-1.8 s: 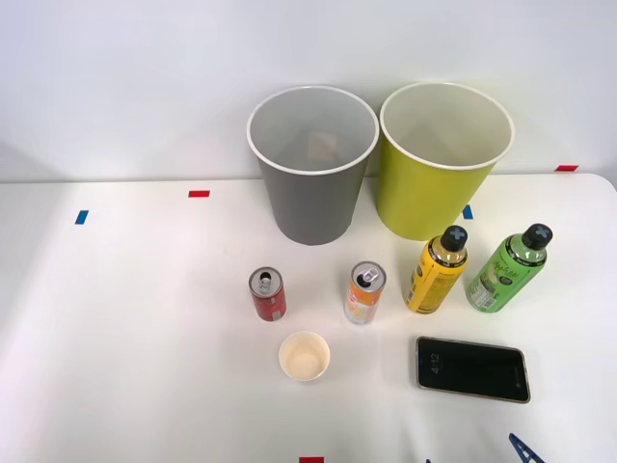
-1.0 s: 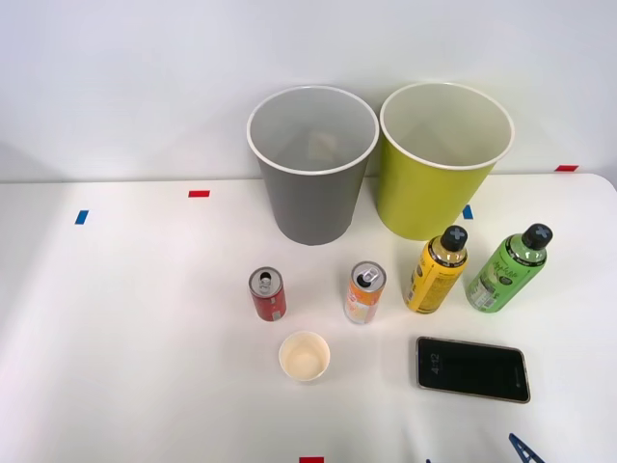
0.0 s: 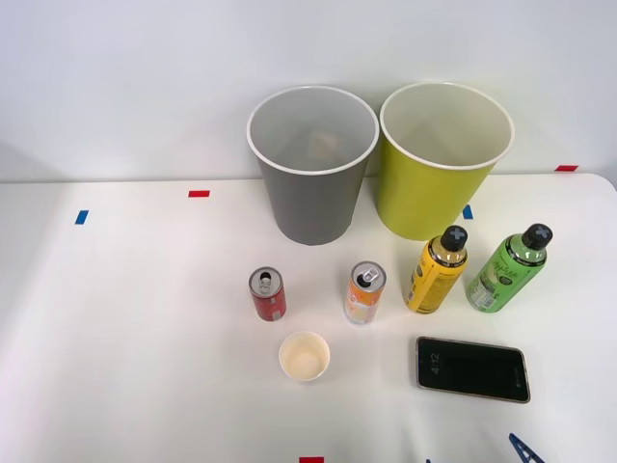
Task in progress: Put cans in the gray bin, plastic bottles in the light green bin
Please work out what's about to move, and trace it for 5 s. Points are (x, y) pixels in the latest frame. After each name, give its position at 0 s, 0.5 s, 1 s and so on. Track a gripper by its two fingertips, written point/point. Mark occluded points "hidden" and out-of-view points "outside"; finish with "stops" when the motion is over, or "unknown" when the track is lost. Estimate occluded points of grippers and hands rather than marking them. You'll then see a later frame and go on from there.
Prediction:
robot's right gripper: outside/(510, 441) outside/(510, 441) outside/(510, 441) (450, 439)/(532, 421) (478, 380)/(560, 383) (485, 341)/(562, 349) (494, 302)/(567, 312) (490, 278)/(559, 289) (492, 266)/(561, 277) (486, 258)/(551, 267) (481, 249)/(544, 257)

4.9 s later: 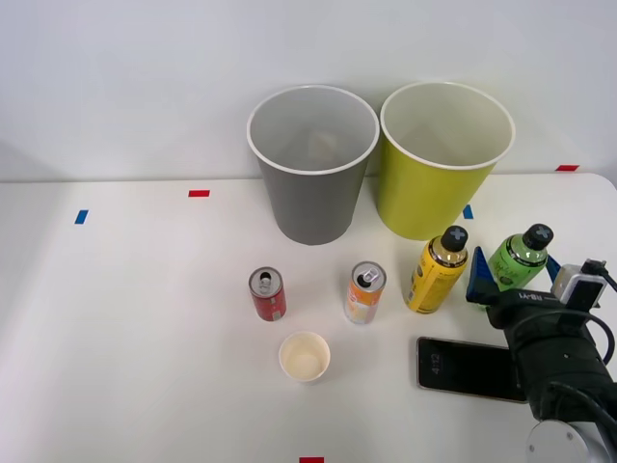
green plastic bottle: (508, 270) (508, 270) (517, 252) (531, 225) (547, 187) (551, 122) (514, 70) (462, 71) (446, 125) (431, 178) (434, 192)
robot's right gripper: (481, 250)/(545, 259) (489, 246)/(531, 251) (501, 248)/(513, 249) (502, 228)/(514, 227) (541, 160)/(554, 159) (543, 92)/(557, 90) (503, 36)/(515, 36) (453, 30)/(466, 29) (432, 41)/(492, 31) (475, 111)/(543, 97) (539, 228)/(613, 233)

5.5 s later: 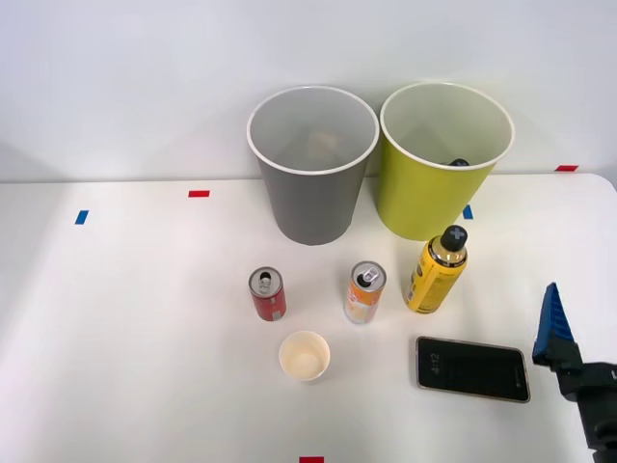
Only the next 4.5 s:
robot's right gripper: (557, 288)/outside (554, 320)/outside (540, 324)/(614, 353) (512, 382)/(601, 393) (474, 459)/(561, 455) outside stops

